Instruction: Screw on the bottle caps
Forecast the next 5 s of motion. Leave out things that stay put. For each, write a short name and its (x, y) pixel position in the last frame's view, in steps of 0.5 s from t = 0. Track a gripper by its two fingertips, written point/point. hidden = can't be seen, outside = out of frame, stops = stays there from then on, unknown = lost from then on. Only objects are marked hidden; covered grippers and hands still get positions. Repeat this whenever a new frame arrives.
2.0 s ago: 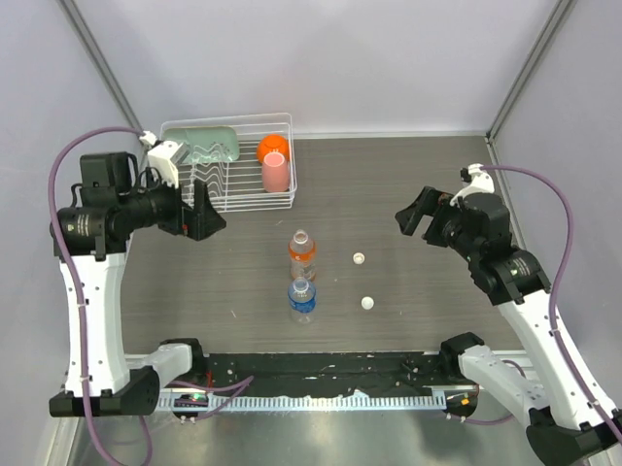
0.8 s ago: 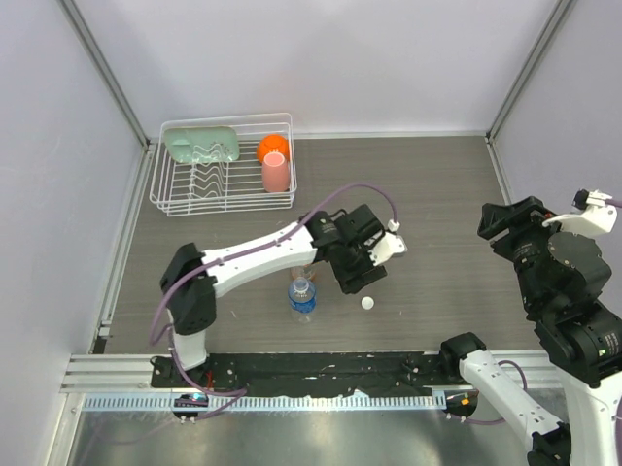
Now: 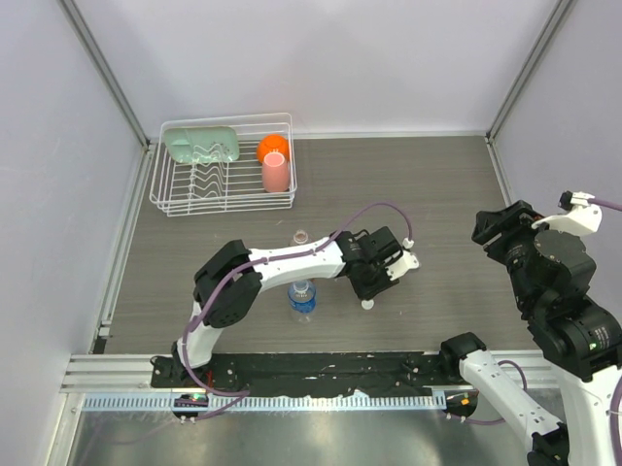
white cap with blue top: (367, 303) (367, 304) (366, 304) hidden hidden hidden hidden hidden (358, 188) stops
robot's left gripper: (368, 293)/(371, 300) (366, 297)/(369, 303) (368, 301)/(368, 301) (365, 241)/(365, 241) (329, 219)/(329, 219) (350, 202)/(350, 202) (359, 189)/(359, 189) (360, 187)/(360, 187) (354, 183)/(354, 183) stops
robot's right gripper: (480, 213)/(503, 225) (478, 214)/(501, 225) (476, 214)/(499, 225) (457, 204)/(479, 218) (384, 199)/(389, 218) (373, 181)/(365, 202) (364, 181)/(354, 201) (360, 180)/(350, 197) (359, 178)/(349, 194) stops

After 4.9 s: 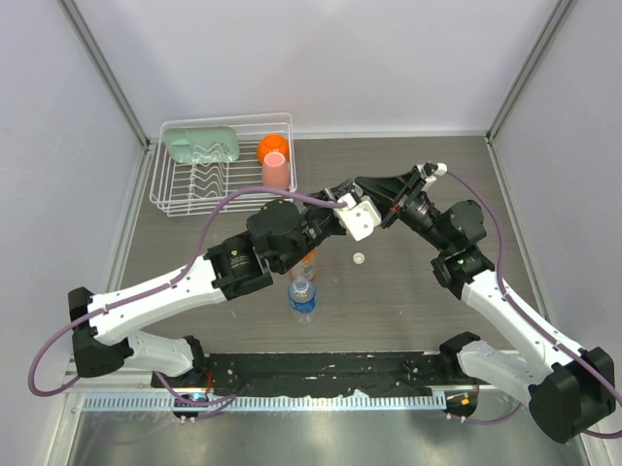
clear bottle with blue label: (302, 301) (302, 301) (302, 301) (303, 301) (304, 301) (306, 301) (311, 313) (313, 320) (317, 317) (311, 317) (310, 317)
white cap with blue top: (357, 189) (362, 191) (381, 189) (391, 195) (395, 198) (398, 201) (413, 196) hidden hidden hidden hidden
robot's left gripper: (354, 185)/(355, 185) (333, 175)/(352, 206) (281, 244)/(294, 287) (284, 267)/(300, 302) (298, 270)/(311, 296) (307, 279)/(312, 289) (342, 295)/(345, 306) (350, 313)/(352, 323) (353, 313)/(355, 324) (348, 301)/(353, 331) (322, 287)/(325, 324)
robot's right gripper: (356, 180)/(351, 189) (363, 185)/(360, 193) (383, 180)/(387, 185) (392, 190)/(398, 194) (395, 193)/(402, 196) (399, 197)/(406, 200) (415, 192)/(423, 195) (434, 189)/(443, 193) (431, 190)/(441, 194) stops

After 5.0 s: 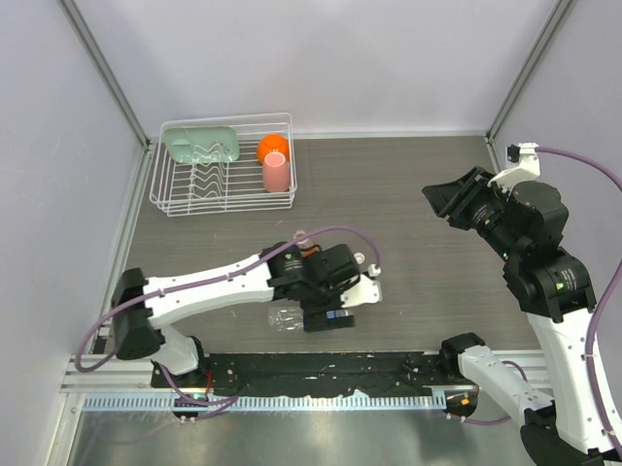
clear bottle with blue label: (310, 317) (310, 317) (310, 318) (310, 318) (299, 268) (297, 263) (323, 247) (323, 258) (312, 260) (308, 259) (305, 256)
white cap with blue top: hidden hidden hidden hidden hidden hidden (368, 181) (332, 195) (315, 214) stops
robot's left gripper: (319, 288)/(322, 325) (287, 301)/(290, 336) (290, 303)/(293, 337) (290, 313)/(292, 336) (278, 264)/(282, 289) (291, 261)/(301, 287) (328, 256)/(339, 276) (328, 266)/(338, 286) (319, 264)/(328, 286) (313, 260)/(322, 282) (311, 258)/(320, 279)
robot's right gripper: (428, 190)/(438, 193) (426, 189)/(435, 192) (424, 190)/(433, 193) (423, 190)/(433, 193) (423, 185)/(433, 187) (398, 175)/(406, 173) (367, 182)/(374, 175) (329, 195)/(333, 185) (310, 218)/(314, 207) (307, 223)/(312, 212) (304, 222)/(309, 211)

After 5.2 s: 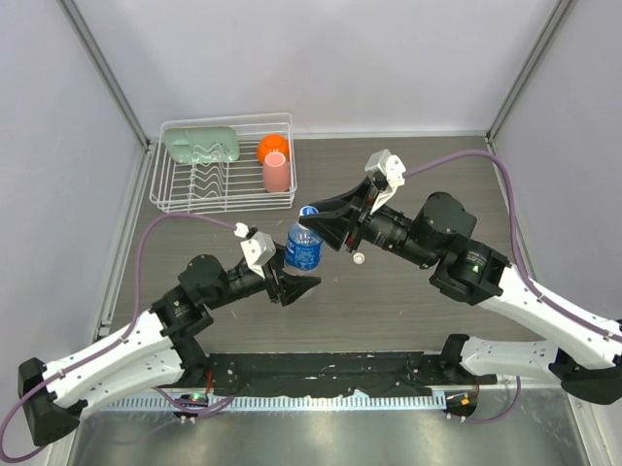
clear bottle with blue label: (303, 253) (300, 249) (294, 241) (283, 230) (288, 245) (298, 276) (299, 291) (299, 289) (299, 281) (298, 264) (298, 271)
white cap with blue top: (308, 213) (304, 213) (295, 207) (276, 194) (282, 212) (299, 249) (301, 265) (301, 263) (299, 253) (299, 236) (299, 243)
robot's left gripper: (309, 254)/(319, 275) (305, 248)/(317, 267) (300, 247)/(314, 265) (293, 224)/(308, 242) (296, 230)/(309, 250) (315, 280)/(314, 306) (315, 290)/(311, 317) (315, 289)/(311, 317) (314, 280)/(313, 306) (308, 259)/(314, 283) (305, 253)/(313, 277)
robot's right gripper: (302, 219)/(309, 208) (302, 216)/(313, 208) (295, 218)/(308, 212) (290, 242)/(307, 230) (306, 250)/(326, 226) (306, 267)/(315, 225) (297, 290)/(296, 255) (296, 279)/(295, 259) (293, 267)/(294, 250) (293, 247)/(297, 231) (303, 262)/(310, 233)

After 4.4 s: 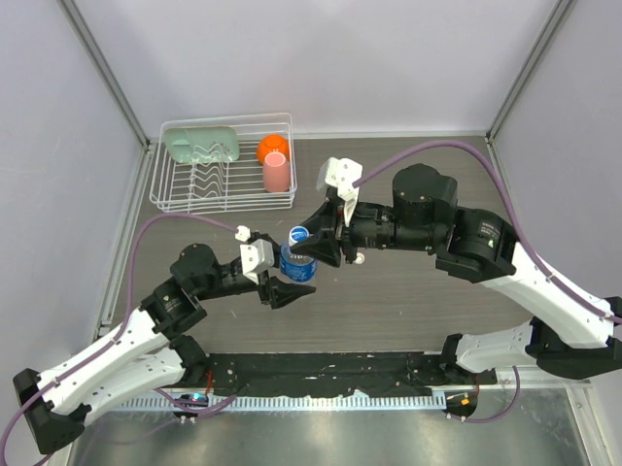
clear bottle with blue label: (298, 263) (298, 270) (297, 278) (297, 286) (296, 295) (295, 271) (292, 251) (286, 240) (279, 238) (280, 256) (288, 302)
white cap with blue top: (299, 235) (299, 242) (299, 249) (299, 259) (298, 269) (297, 243) (293, 221) (290, 213) hidden (278, 229) (288, 277)
robot's left gripper: (309, 260)/(315, 285) (306, 254)/(313, 277) (312, 280)/(312, 306) (313, 296)/(307, 323) (313, 297)/(307, 323) (311, 278)/(311, 304) (299, 249)/(309, 271) (286, 242)/(300, 261) (278, 234)/(294, 252) (295, 257)/(303, 280) (306, 315)/(294, 342)
robot's right gripper: (293, 248)/(297, 232) (300, 256)/(308, 230) (307, 271)/(310, 236) (304, 285)/(301, 250) (297, 276)/(295, 260) (294, 260)/(295, 244) (289, 223)/(297, 212) (281, 214)/(294, 208) (270, 219)/(295, 208) (295, 256)/(317, 218) (298, 309)/(295, 263)

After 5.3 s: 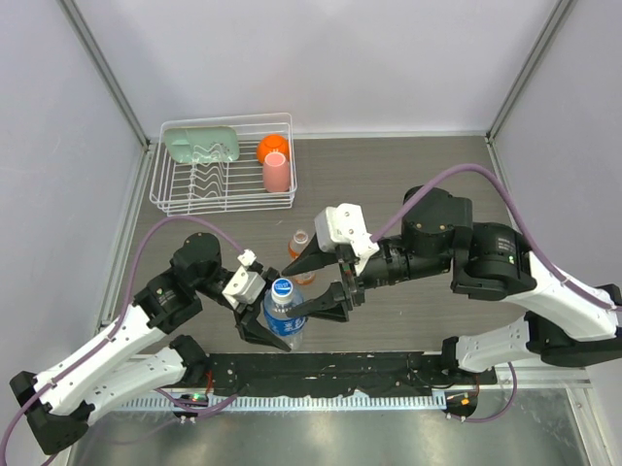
clear bottle with blue label: (284, 316) (284, 316) (284, 316) (282, 285) (280, 248) (270, 237) (276, 264) (278, 295) (274, 318) (274, 302) (275, 260)
white cap with blue top: (282, 288) (281, 288) (279, 288) (277, 256) (275, 215) hidden (280, 250) (276, 267) (272, 290) (271, 273) (272, 231)
robot's left gripper: (305, 323)/(291, 348) (304, 324)/(289, 349) (304, 321)/(290, 347) (307, 293)/(302, 320) (289, 244)/(301, 265) (271, 231)/(288, 248) (289, 256)/(298, 279) (298, 326)/(284, 352) (296, 333)/(279, 358) (301, 307)/(293, 334) (284, 244)/(296, 265)
robot's right gripper: (288, 311)/(283, 274) (276, 297)/(273, 270) (275, 297)/(272, 279) (277, 274)/(278, 257) (272, 215)/(283, 205) (262, 202)/(277, 197) (271, 244)/(292, 213) (280, 311)/(278, 273) (271, 312)/(268, 288) (271, 287)/(272, 269) (270, 222)/(282, 212)

